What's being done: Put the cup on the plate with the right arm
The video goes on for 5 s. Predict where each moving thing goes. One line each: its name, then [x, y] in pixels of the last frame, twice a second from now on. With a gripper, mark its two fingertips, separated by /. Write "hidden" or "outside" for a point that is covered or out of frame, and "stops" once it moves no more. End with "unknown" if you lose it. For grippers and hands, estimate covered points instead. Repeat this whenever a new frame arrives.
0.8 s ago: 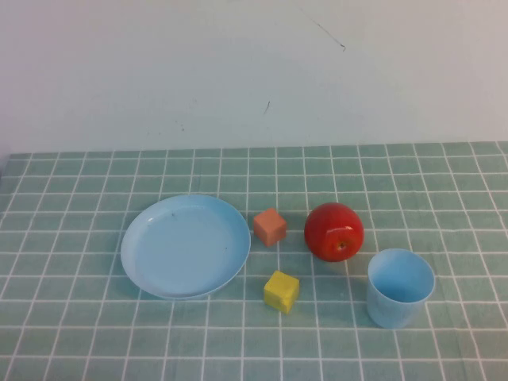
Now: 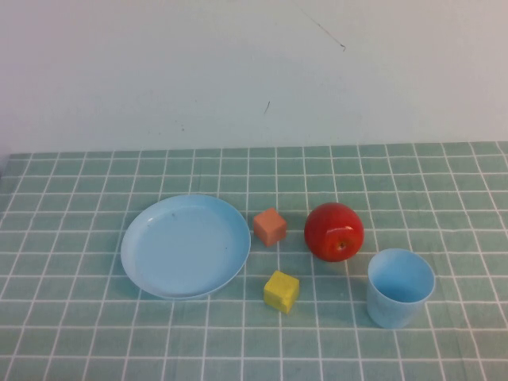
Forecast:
light blue cup: [399, 288] [399, 288] [399, 288] [399, 288] [399, 288] [399, 288] [399, 288] [399, 288] [393, 272] [377, 233] [362, 193]
robot's right gripper: outside outside outside outside outside outside outside [484, 237]/[484, 237] [416, 246]/[434, 241] [406, 277]/[430, 270] [378, 183]/[379, 183]

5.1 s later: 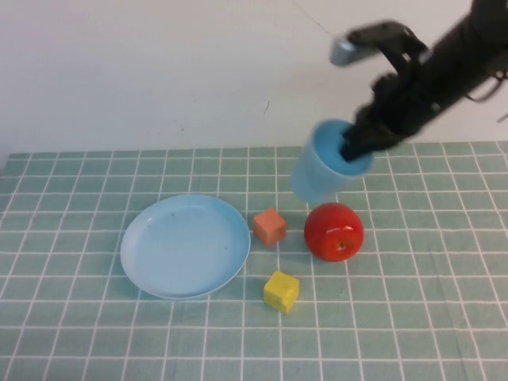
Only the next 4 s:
light blue cup: [330, 161] [207, 215] [204, 228] stops
robot's right gripper: [346, 152]/[347, 151] [219, 201]/[220, 201] [209, 210]/[216, 203] [201, 92]/[203, 89] outside outside outside outside outside

